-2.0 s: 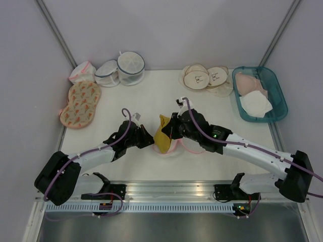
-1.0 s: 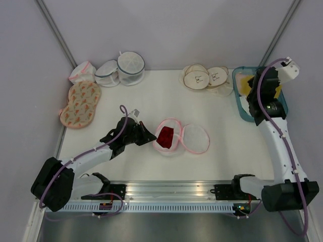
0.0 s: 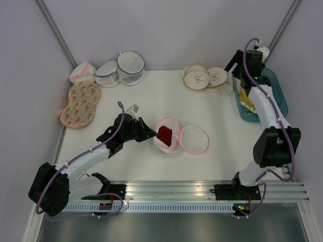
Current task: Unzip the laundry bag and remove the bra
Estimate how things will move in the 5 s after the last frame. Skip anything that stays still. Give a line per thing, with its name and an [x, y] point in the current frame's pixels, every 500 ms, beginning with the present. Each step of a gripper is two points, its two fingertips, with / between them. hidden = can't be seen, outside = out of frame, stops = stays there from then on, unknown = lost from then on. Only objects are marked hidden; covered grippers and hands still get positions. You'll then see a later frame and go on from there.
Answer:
white mesh laundry bag with pink trim: [180, 138] [178, 139] [176, 140] [175, 141] [177, 142] [176, 140] [178, 138] [181, 146] stops
red lace bra: [165, 136] [162, 138] [161, 140] [162, 141] [164, 142] [166, 136] [200, 115] [236, 79] [256, 72] [267, 76] [281, 96]
robot's left gripper: [156, 134]/[156, 134] [154, 137]/[154, 137] [152, 140]/[152, 140] stops
robot's right gripper: [230, 66]/[244, 74] [165, 130]/[178, 126] [158, 141]/[166, 139] [153, 141]/[159, 138] [161, 137]/[161, 137] [178, 112]/[178, 112] [232, 64]/[232, 64] [285, 19]/[285, 19] [304, 23]/[304, 23] outside outside

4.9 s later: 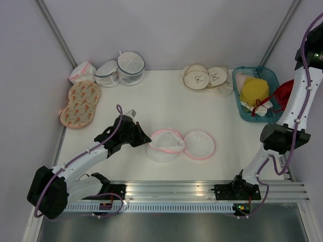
white mesh laundry bag with pink trim: [181, 145] [181, 145] [181, 146] [180, 146] [180, 147] [173, 147] [172, 147] [160, 139] [152, 147] [150, 153] [150, 156]
red lace bra: [282, 96] [273, 93] [264, 99] [263, 98] [263, 95] stops
robot's left gripper: [151, 140]/[151, 140] [151, 141]/[151, 141] [151, 143]/[151, 143] [151, 145]/[151, 145] [150, 144]/[150, 144] [144, 143]/[144, 143] [143, 144]/[143, 144] [144, 144]/[144, 144] [144, 143]/[144, 143] [136, 139]/[144, 132] [135, 143]/[143, 134]
robot's right gripper: outside [299, 41]/[299, 41] [266, 84]/[266, 84] [261, 85]/[274, 96] [212, 103]/[225, 109] [202, 141]/[214, 148] [200, 150]/[202, 152] [182, 127]/[182, 127] [159, 141]/[159, 141] [160, 143]/[160, 143] [152, 171]/[155, 162]

